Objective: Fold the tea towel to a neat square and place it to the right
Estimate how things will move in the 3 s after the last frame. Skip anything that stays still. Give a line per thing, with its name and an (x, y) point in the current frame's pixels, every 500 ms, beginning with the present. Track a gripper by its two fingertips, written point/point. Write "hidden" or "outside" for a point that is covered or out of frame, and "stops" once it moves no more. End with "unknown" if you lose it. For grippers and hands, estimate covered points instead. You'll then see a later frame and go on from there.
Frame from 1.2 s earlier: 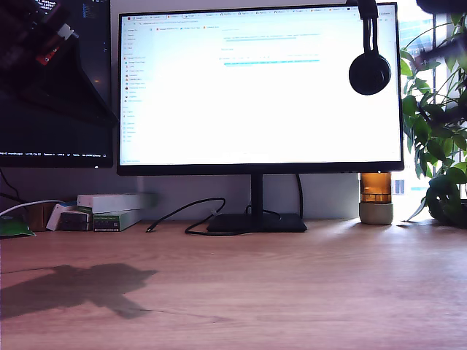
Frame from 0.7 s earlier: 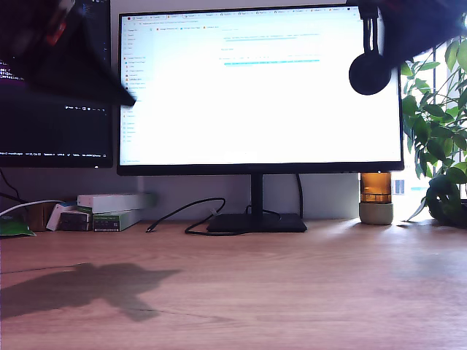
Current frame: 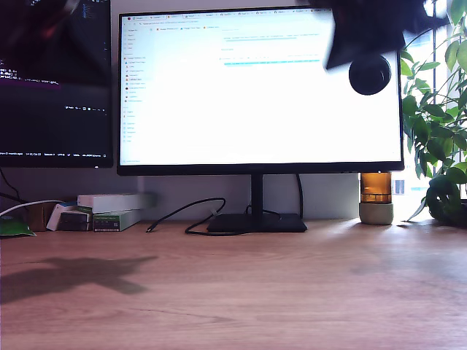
right gripper: (328, 69)/(325, 66) (420, 77)/(419, 71) outside outside outside outside outside

